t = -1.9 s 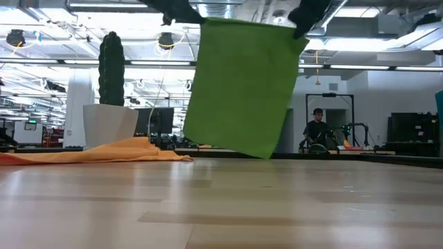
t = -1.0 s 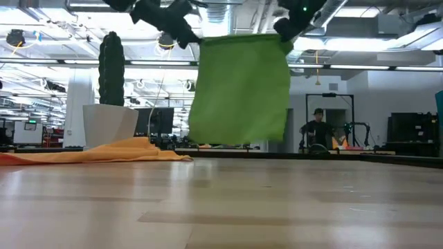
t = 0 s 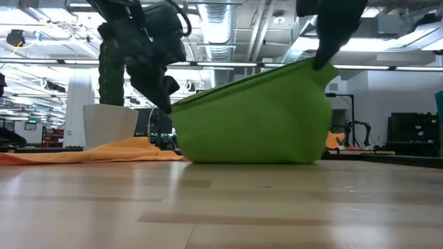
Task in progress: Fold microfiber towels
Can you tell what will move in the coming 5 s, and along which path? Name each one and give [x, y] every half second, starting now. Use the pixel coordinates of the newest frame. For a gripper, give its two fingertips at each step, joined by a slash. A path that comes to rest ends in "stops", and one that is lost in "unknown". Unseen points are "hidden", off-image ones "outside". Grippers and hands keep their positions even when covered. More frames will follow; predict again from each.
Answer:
green microfiber towel: [256, 119] [263, 117] [266, 126] [266, 141] [275, 150] [277, 153] stops
robot's left gripper: [163, 116]/[163, 116] [167, 112]/[167, 112] [176, 108]/[176, 108] [187, 107]/[187, 107] [183, 131]/[183, 131] [225, 99]/[224, 99] [237, 128]/[233, 130] [234, 142]/[232, 144] [234, 144]/[231, 146] [239, 152]/[237, 154] [232, 157]/[229, 158]
robot's right gripper: [316, 71]/[316, 71] [337, 70]/[337, 70] [333, 98]/[333, 98] [315, 120]/[315, 120] [317, 129]/[317, 129] [313, 132]/[313, 132] [313, 132]/[313, 132] [312, 131]/[312, 131] stops

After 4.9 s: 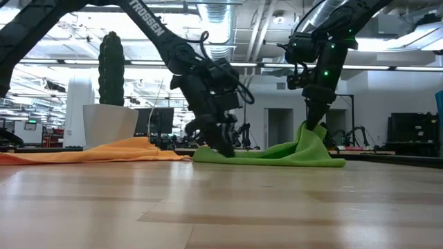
green microfiber towel: [277, 153] [277, 153] [277, 153] [277, 153] [277, 153] [277, 153] [276, 153] [266, 142] [255, 133] [261, 144] [263, 147]
robot's left gripper: [233, 156]/[231, 157] [232, 156]/[230, 158] [232, 152]/[232, 152] [230, 139]/[230, 139] [234, 152]/[229, 154] [232, 155]/[230, 157] [231, 155]/[231, 155] [225, 120]/[225, 120] [229, 91]/[229, 91] [226, 89]/[226, 86] [218, 104]/[217, 100]
robot's right gripper: [309, 130]/[309, 130] [307, 130]/[307, 130] [307, 130]/[307, 130] [307, 130]/[307, 130] [307, 130]/[307, 130] [307, 130]/[307, 130] [307, 130]/[307, 130] [306, 119]/[306, 119] [305, 112]/[305, 112] [304, 107]/[304, 107] [303, 106]/[303, 106]

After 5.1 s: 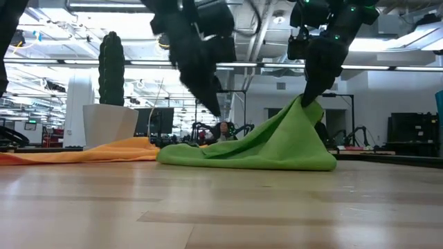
green microfiber towel: [263, 147] [263, 147] [263, 147] [259, 145] [254, 142] [252, 137] [254, 126] [257, 115] [260, 116] [264, 125] [268, 134]
robot's left gripper: [218, 116]/[216, 113] [211, 142]/[208, 143] [214, 153]/[213, 156] [212, 155]/[212, 156] [217, 133]/[217, 133] [214, 70]/[214, 70] [205, 39]/[205, 39] [203, 52]/[203, 52] [182, 103]/[182, 103] [187, 109]/[187, 109] [203, 115]/[203, 115]
robot's right gripper: [303, 106]/[303, 107] [303, 107]/[303, 107] [303, 107]/[303, 108] [303, 107]/[303, 108] [303, 108]/[303, 108] [296, 91]/[296, 91] [293, 33]/[293, 33] [294, 49]/[294, 49] [325, 94]/[325, 94] [332, 98]/[332, 98] [315, 117]/[315, 117]

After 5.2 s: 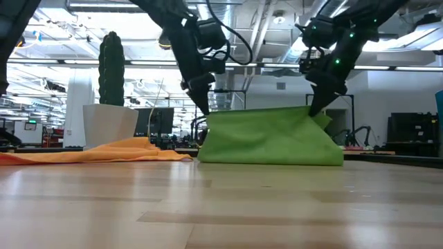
green microfiber towel: [270, 138] [269, 144] [268, 151] [267, 157] [267, 157] [264, 158] [255, 160] [242, 160] stops
robot's left gripper: [204, 114]/[204, 114] [201, 127]/[201, 127] [205, 128]/[205, 129] [208, 127]/[212, 126] [211, 154]/[212, 153] [196, 171]/[197, 171] [171, 165]/[172, 165] [210, 120]/[211, 119] [218, 155]/[218, 154] stops
robot's right gripper: [311, 116]/[312, 116] [302, 129]/[303, 129] [303, 138]/[305, 138] [299, 119]/[304, 119] [313, 137]/[316, 140] [334, 165]/[335, 166] [363, 166]/[363, 168] [298, 117]/[299, 119] [263, 132]/[265, 134] [242, 152]/[242, 152] [236, 137]/[236, 137]

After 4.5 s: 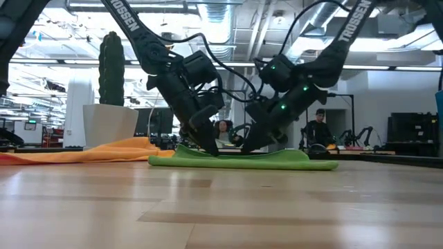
green microfiber towel: [242, 160] [242, 160] [242, 160] [243, 160] [244, 160] [246, 160] [249, 161] [253, 163] [258, 164] stops
robot's left gripper: [218, 155]/[218, 155] [218, 154]/[218, 154] [214, 151]/[214, 151] [223, 122]/[223, 121] [230, 164]/[230, 164] [230, 166]/[230, 166] [231, 176]/[231, 176] [235, 176]/[235, 176] [236, 176]/[236, 176] [239, 175]/[239, 175] [240, 175]/[240, 175]
robot's right gripper: [242, 152]/[242, 152] [236, 137]/[236, 137] [240, 153]/[240, 153] [240, 155]/[240, 155] [241, 155]/[241, 156] [241, 160]/[241, 161] [243, 155]/[244, 155] [227, 142]/[227, 143] [232, 152]/[232, 152] [224, 142]/[224, 142] [223, 154]/[223, 154]

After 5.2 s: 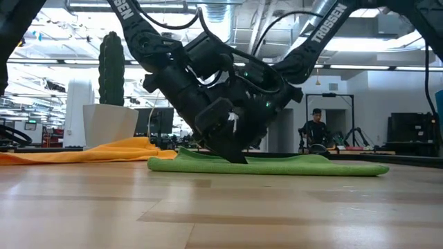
green microfiber towel: [260, 165] [264, 166] [254, 165] [251, 165] [248, 165] [250, 165] [249, 165] [241, 162] stops
robot's left gripper: [240, 175]/[240, 175] [242, 172]/[242, 172] [231, 126]/[231, 126] [209, 156]/[209, 156] [197, 159]/[197, 159] [212, 105]/[212, 105] [190, 154]/[190, 154] [190, 164]/[190, 164] [211, 119]/[211, 119] [206, 154]/[206, 154] [210, 157]/[210, 157]
robot's right gripper: [227, 158]/[227, 158] [235, 143]/[235, 144] [258, 119]/[258, 119] [259, 168]/[259, 168] [259, 176]/[260, 176] [256, 134]/[256, 135] [302, 167]/[301, 168] [273, 165]/[273, 166] [297, 145]/[297, 145] [321, 167]/[321, 167] [313, 144]/[310, 144]

